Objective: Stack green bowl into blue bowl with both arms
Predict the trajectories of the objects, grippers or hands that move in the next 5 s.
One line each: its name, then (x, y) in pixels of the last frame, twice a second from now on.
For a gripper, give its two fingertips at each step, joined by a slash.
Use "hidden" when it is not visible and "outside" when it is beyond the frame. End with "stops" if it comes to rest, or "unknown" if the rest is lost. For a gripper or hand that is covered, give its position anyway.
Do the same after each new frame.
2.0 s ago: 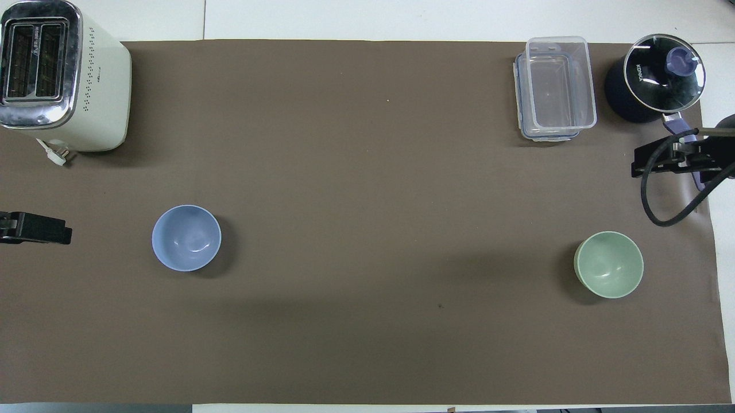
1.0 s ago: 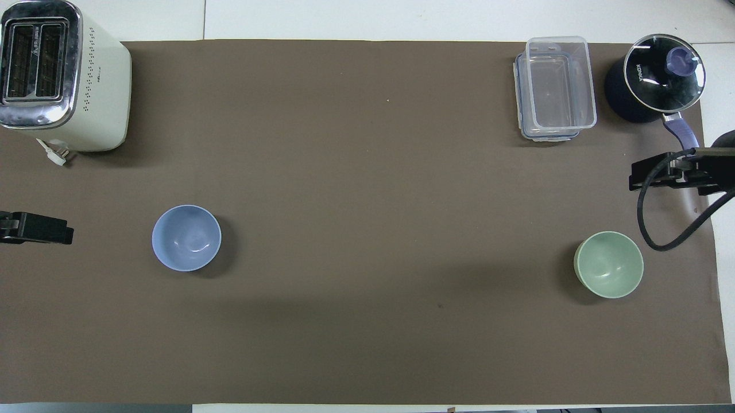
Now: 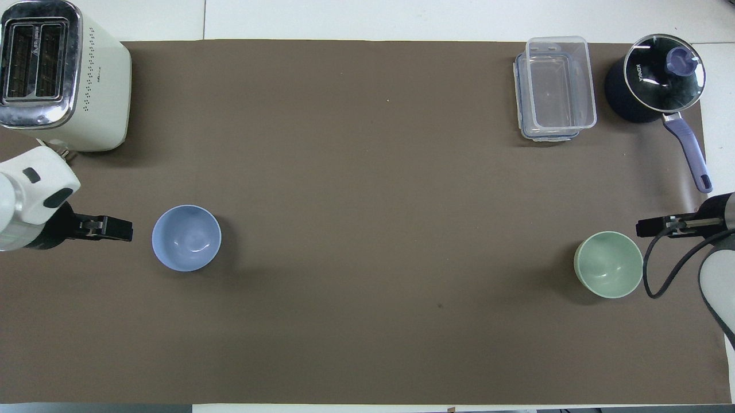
blue bowl: (186, 237) (186, 237) (186, 237) (188, 237) (193, 237) (193, 238) (214, 236) (307, 220) (367, 244) (382, 250) (382, 250)
green bowl: (609, 264) (609, 264) (609, 264) (609, 264) (611, 253) (613, 230) (585, 210) (551, 201) (517, 206) (487, 210) (432, 217)
robot's left gripper: (127, 233)/(74, 232) (178, 249)/(134, 245) (191, 256)/(150, 252) (191, 257)/(152, 251) (184, 254)/(163, 250) (170, 249)/(158, 248) (156, 230)/(154, 230) (311, 235)/(309, 235) (354, 252)/(351, 252) (339, 235)/(307, 240) (181, 209)/(131, 216)
robot's right gripper: (688, 227)/(640, 230) (663, 244)/(618, 244) (660, 254)/(617, 253) (646, 259)/(621, 259) (640, 253)/(637, 253) (648, 226)/(646, 226) (621, 209)/(618, 209) (588, 201)/(585, 201) (553, 208)/(550, 208) (526, 211)/(524, 211) (467, 217)/(464, 217)

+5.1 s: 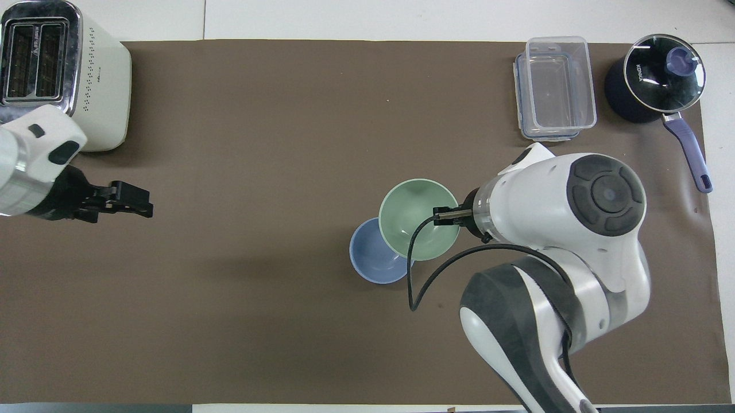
green bowl: (419, 219) (383, 235) (382, 245) stops
robot's left gripper: (146, 209)/(95, 215) (84, 202)/(19, 206) (84, 207)/(19, 211) (74, 203)/(7, 207) (76, 196)/(9, 200) (76, 203)/(9, 207) (72, 201)/(5, 205) (72, 202)/(4, 205) (61, 204)/outside (58, 217)/outside (63, 223)/outside
robot's right gripper: (455, 217)/(452, 217) (415, 231)/(413, 232) (414, 242)/(412, 242) (413, 250)/(411, 250) (418, 249)/(406, 250) (459, 235)/(415, 237) (535, 224)/(487, 219) (596, 204)/(545, 195) (624, 195)/(571, 187) (648, 193)/(592, 186) (667, 179)/(606, 171)

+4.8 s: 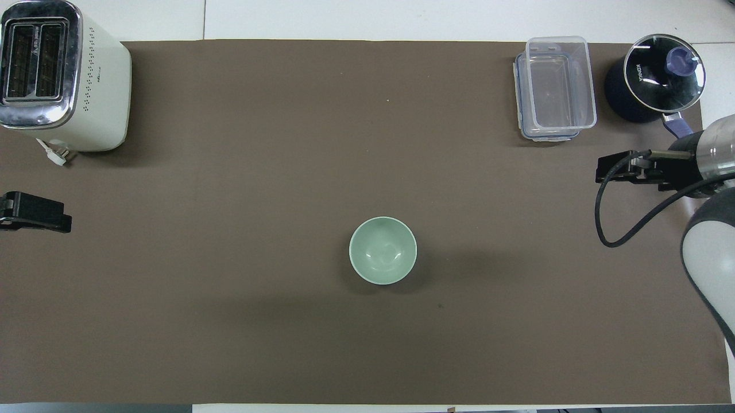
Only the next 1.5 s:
robot's right gripper: (660, 183)/(601, 176) (682, 173)/(618, 167) (685, 178)/(620, 176) (686, 184)/(621, 181)

